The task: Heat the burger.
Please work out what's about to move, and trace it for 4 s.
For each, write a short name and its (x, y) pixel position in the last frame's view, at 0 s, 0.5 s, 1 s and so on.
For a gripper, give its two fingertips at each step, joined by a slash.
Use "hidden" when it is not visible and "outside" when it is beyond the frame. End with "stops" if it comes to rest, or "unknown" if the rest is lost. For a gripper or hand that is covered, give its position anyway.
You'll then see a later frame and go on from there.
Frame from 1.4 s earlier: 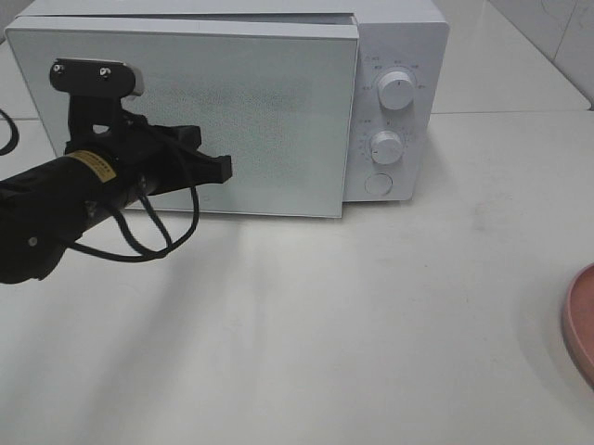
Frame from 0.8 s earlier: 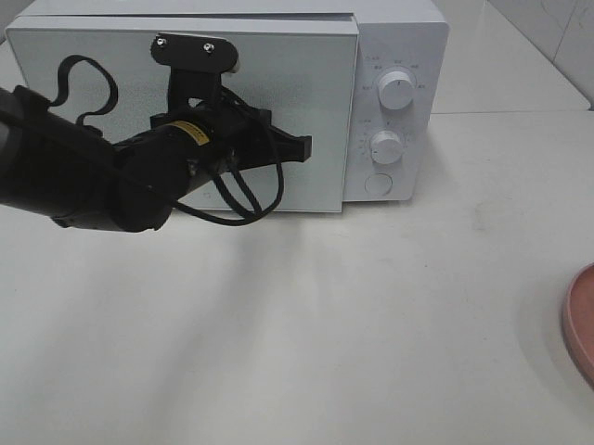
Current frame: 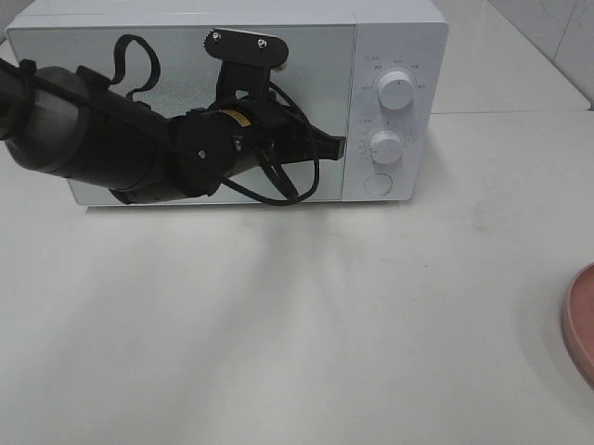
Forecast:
black robot gripper: (343, 147)/(302, 120) (339, 193)/(311, 171) (334, 239)/(320, 223) (250, 252)/(243, 241) (114, 244)/(108, 236) outside outside outside outside

